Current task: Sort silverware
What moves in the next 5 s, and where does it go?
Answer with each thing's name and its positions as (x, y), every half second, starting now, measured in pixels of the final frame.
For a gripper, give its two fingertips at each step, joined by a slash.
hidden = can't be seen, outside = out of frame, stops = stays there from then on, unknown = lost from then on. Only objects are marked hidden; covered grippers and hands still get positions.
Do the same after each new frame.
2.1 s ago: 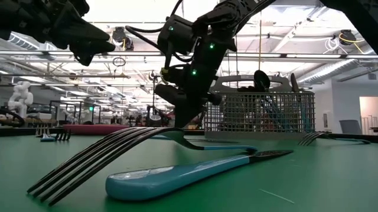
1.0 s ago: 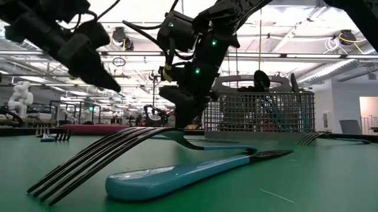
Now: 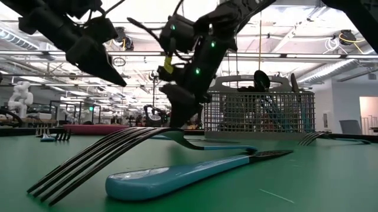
robot's left gripper: (126, 85)/(124, 85) (136, 84)/(134, 83) (143, 73)/(140, 69) (144, 77)/(140, 72) (144, 78)/(140, 74) (143, 80)/(139, 77) (143, 80)/(139, 77) (143, 80)/(139, 77) (143, 80)/(139, 77) (141, 83)/(138, 80) (140, 86)/(137, 83)
robot's right gripper: (172, 131)/(178, 128) (170, 125)/(177, 124) (178, 109)/(185, 112) (179, 122)/(187, 123) (173, 143)/(179, 142) (184, 149)/(185, 149) (174, 121)/(174, 121) (173, 121)/(174, 121) (173, 133)/(181, 133) (182, 151)/(182, 151) (180, 138)/(181, 138)

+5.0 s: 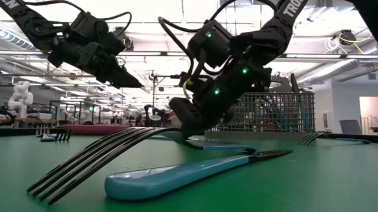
blue-handled knife: (187, 140) (184, 130) (192, 87) (213, 58) (199, 106) (182, 139) stops
robot's left gripper: (140, 86)/(137, 83) (140, 87)/(137, 84) (140, 87)/(137, 84) (140, 87)/(137, 84) (140, 87)/(137, 85) (143, 102)/(142, 100) (146, 101)/(144, 99) (146, 95)/(142, 92) (149, 87)/(146, 84) stops
robot's right gripper: (180, 138)/(181, 138) (177, 127)/(177, 127) (189, 87)/(189, 87) (209, 37)/(209, 37) (227, 44)/(227, 44) (204, 89)/(204, 89) (178, 112)/(182, 112) (177, 119)/(187, 121) (180, 121)/(189, 123) (174, 142)/(184, 142) (186, 156)/(187, 156)

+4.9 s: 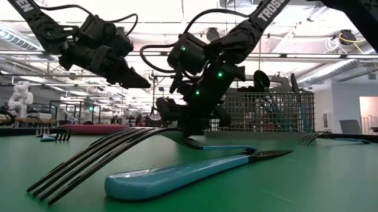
blue-handled knife: (182, 139) (185, 139) (187, 138) (185, 132) (184, 111) (185, 105) (184, 103) (183, 101) (182, 99) (178, 90) (174, 80)
robot's left gripper: (150, 86)/(147, 83) (149, 87)/(146, 84) (148, 85)/(145, 82) (147, 79)/(143, 76) (146, 81)/(141, 80) (154, 71)/(150, 77) (160, 91)/(156, 99) (164, 98)/(161, 107) (165, 99)/(162, 107) (162, 104)/(162, 105) (160, 91)/(160, 92)
robot's right gripper: (185, 156)/(189, 156) (183, 151)/(184, 151) (178, 138)/(178, 138) (173, 132)/(173, 132) (178, 109)/(178, 109) (179, 105)/(179, 105) (172, 101)/(172, 101) (170, 99)/(170, 99) (169, 98)/(169, 98) (168, 97)/(168, 97) (183, 60)/(188, 64)

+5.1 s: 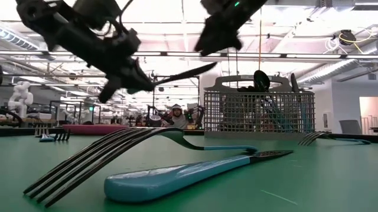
blue-handled knife: (174, 78) (159, 45) (144, 11) (147, 7) (153, 8) (154, 9) (186, 14) (238, 22) (281, 57) (294, 80) (297, 95)
robot's left gripper: (154, 87)/(154, 88) (137, 30)/(137, 30) outside (157, 3)/(157, 2) (159, 7)/(159, 6) (159, 7)/(159, 7) (162, 30)/(161, 21) (142, 48)/(146, 44) (141, 46)/(145, 43) (142, 44)/(146, 39) (142, 43)/(146, 39)
robot's right gripper: (195, 52)/(200, 57) (211, 38)/(215, 43) outside outside outside outside (165, 1)/(165, 1) (232, 25)/(232, 25) (280, 52)/(280, 52) (292, 71)/(292, 71) (293, 86)/(294, 86)

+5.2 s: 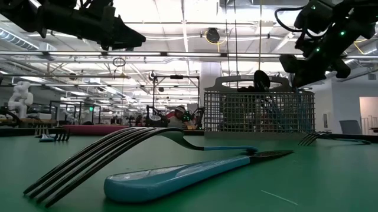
robot's left gripper: (142, 43)/(146, 39) (144, 41)/(146, 37) (137, 39)/(124, 26) (97, 69)/(87, 53) (87, 78)/(75, 64) (78, 78)/(64, 62) (68, 87)/(47, 71) (74, 80)/(47, 65) (78, 78)/(52, 63) stops
robot's right gripper: (292, 86)/(295, 87) (279, 65)/(287, 67) (242, 25)/(244, 34) (206, 41)/(208, 50) (195, 44)/(196, 53) outside outside/(217, 8) (273, 85)/(238, 97) (265, 130)/(231, 133) (262, 164)/(235, 160) (250, 164)/(238, 162)

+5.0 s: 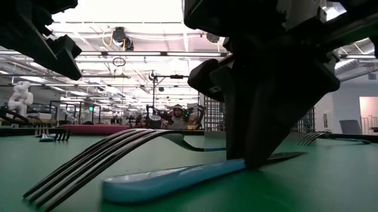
blue-handled knife: (194, 175) (207, 168) (224, 166) (245, 161) (259, 153) (246, 160) (246, 160) (261, 159) (276, 159) (285, 158) (285, 158)
blue-handled fork: (136, 154) (136, 155) (136, 154) (135, 151) (131, 148) (128, 148) stops
robot's left gripper: (78, 77)/(52, 62) (78, 77)/(52, 62) (78, 77)/(52, 62) (78, 77)/(52, 62) (110, 46)/(82, 21) (137, 53)/(106, 25) (136, 58)/(105, 31) (134, 62)/(103, 37) (134, 62)/(103, 37) (136, 61)/(107, 37) (136, 62)/(107, 38)
robot's right gripper: (250, 164)/(238, 162) (264, 189)/(260, 188) (268, 174)/(264, 173) (292, 154)/(288, 154) (292, 128)/(291, 128) (285, 129)/(281, 129) (299, 149)/(274, 145) (291, 168)/(280, 165) (297, 161)/(297, 161) (315, 122)/(315, 122) (319, 124)/(302, 123)

